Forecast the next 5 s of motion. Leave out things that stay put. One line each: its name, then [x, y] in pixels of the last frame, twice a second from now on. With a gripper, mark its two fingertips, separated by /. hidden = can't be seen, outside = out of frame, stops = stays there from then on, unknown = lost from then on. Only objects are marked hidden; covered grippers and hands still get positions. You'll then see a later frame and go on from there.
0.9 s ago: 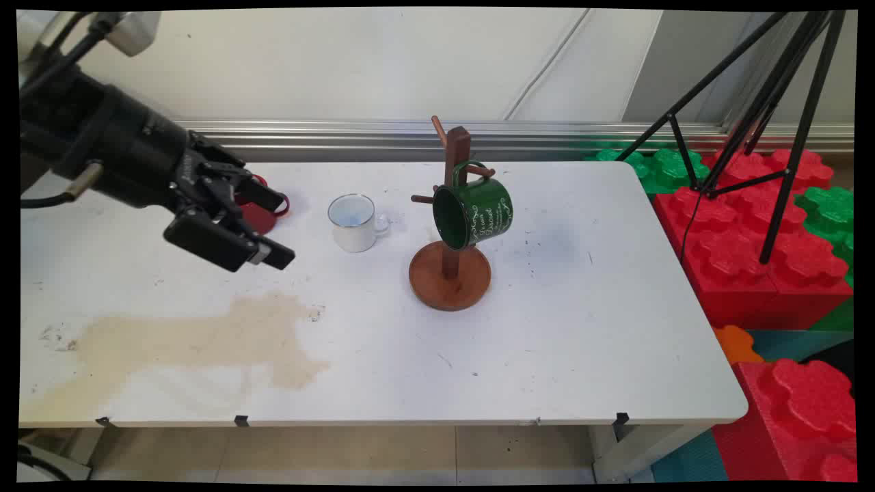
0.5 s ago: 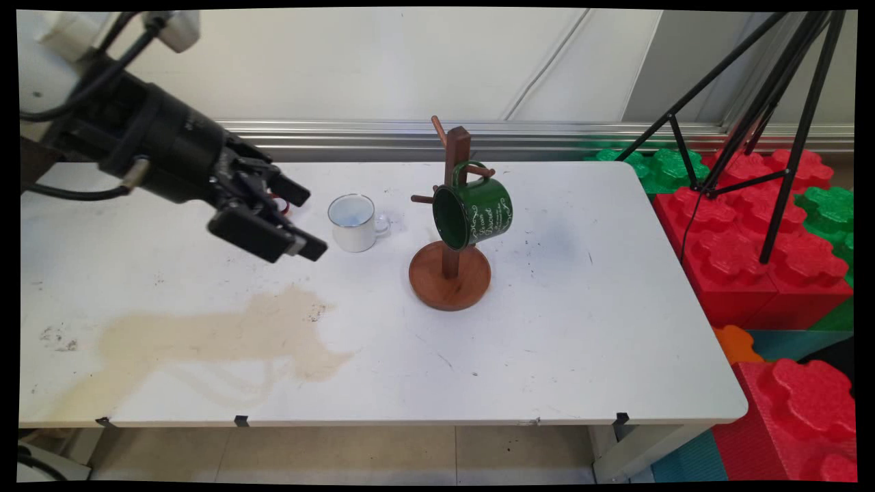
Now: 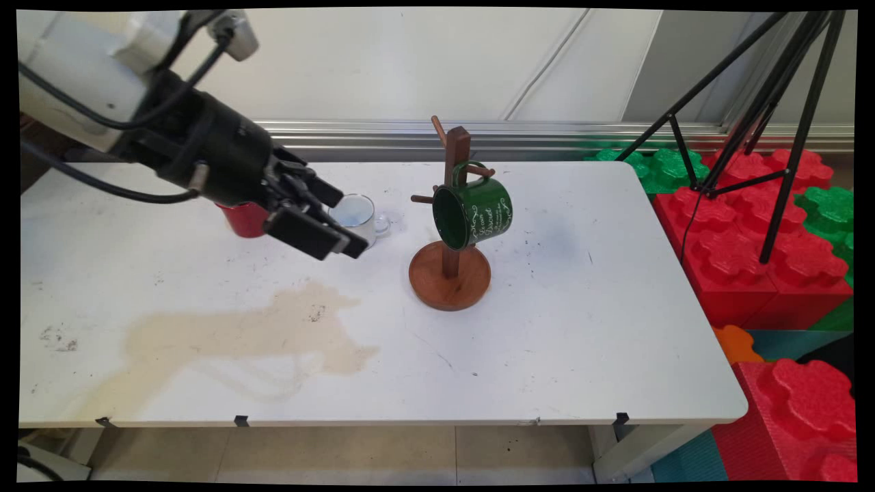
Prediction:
robot gripper: [364, 249]/[339, 200] [403, 248]/[372, 202] [434, 246]/[399, 203] [459, 245]/[422, 205] [479, 245]/[444, 206] [497, 244]/[463, 206] [509, 242]/[474, 205] [519, 240]/[483, 204] [510, 233]/[497, 219] [502, 232]/[497, 225] [503, 233]/[498, 227]

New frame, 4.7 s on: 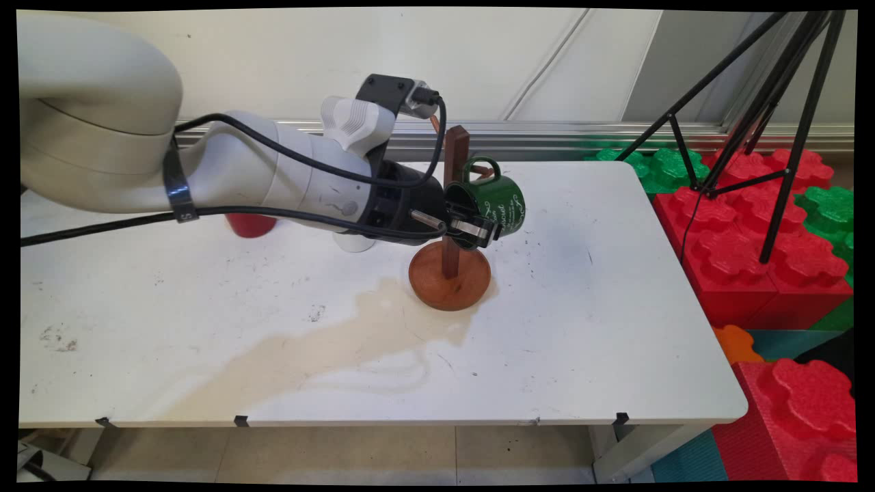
green mug with white lettering: [487, 205] [492, 204] [498, 208] [498, 225] [472, 244] [419, 243] [361, 231] [316, 233] [273, 239] [254, 237] [247, 235]
robot gripper: [500, 232]/[495, 225] [504, 234]/[499, 227] [508, 240]/[502, 233] [505, 261]/[500, 253] [472, 282]/[470, 272] [411, 280]/[410, 270] [350, 265]/[349, 255] [302, 265]/[303, 255] [257, 266]/[259, 258] [237, 261]/[240, 254] [231, 260]/[234, 253]

